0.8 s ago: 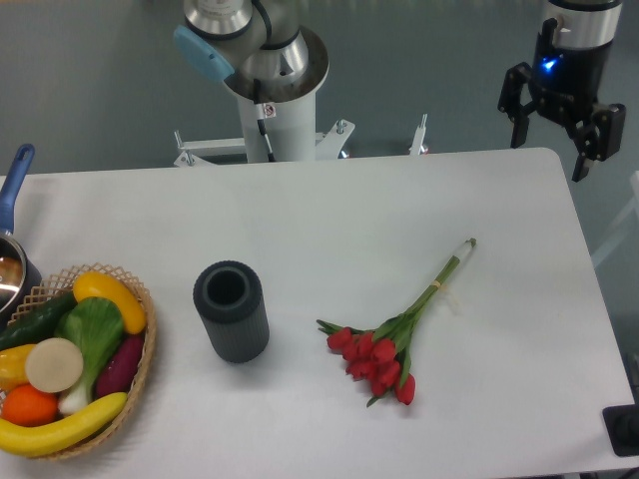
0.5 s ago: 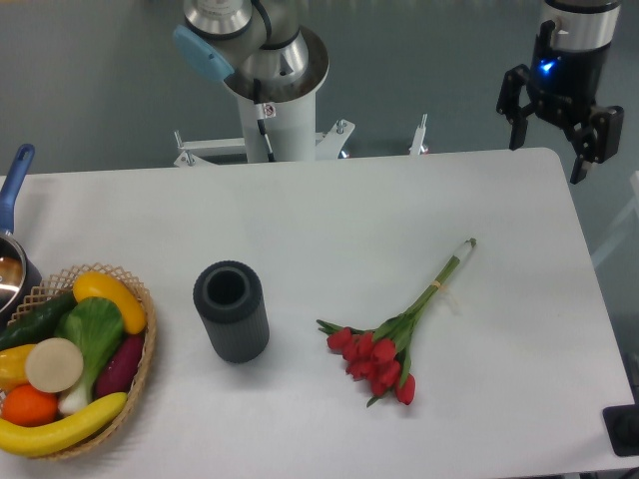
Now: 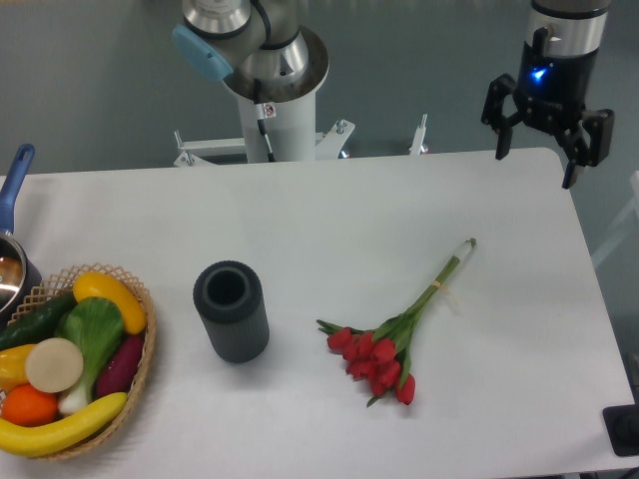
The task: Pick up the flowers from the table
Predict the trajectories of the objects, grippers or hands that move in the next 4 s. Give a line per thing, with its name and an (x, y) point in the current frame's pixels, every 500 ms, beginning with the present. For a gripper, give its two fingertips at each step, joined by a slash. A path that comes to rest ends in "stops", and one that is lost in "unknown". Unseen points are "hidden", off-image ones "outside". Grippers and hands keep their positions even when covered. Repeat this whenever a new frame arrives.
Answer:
bouquet of red tulips: (398, 330) (398, 330) (398, 330) (398, 330) (398, 330) (398, 330) (400, 332) (409, 338) (429, 340)
gripper: (563, 183)/(502, 156) (526, 214)/(463, 191) (477, 274)/(422, 247) (462, 309)/(414, 281) (440, 328)/(395, 299) (430, 326)/(394, 303) (421, 322)/(406, 313) (424, 322)/(414, 316) (453, 324)/(441, 319)

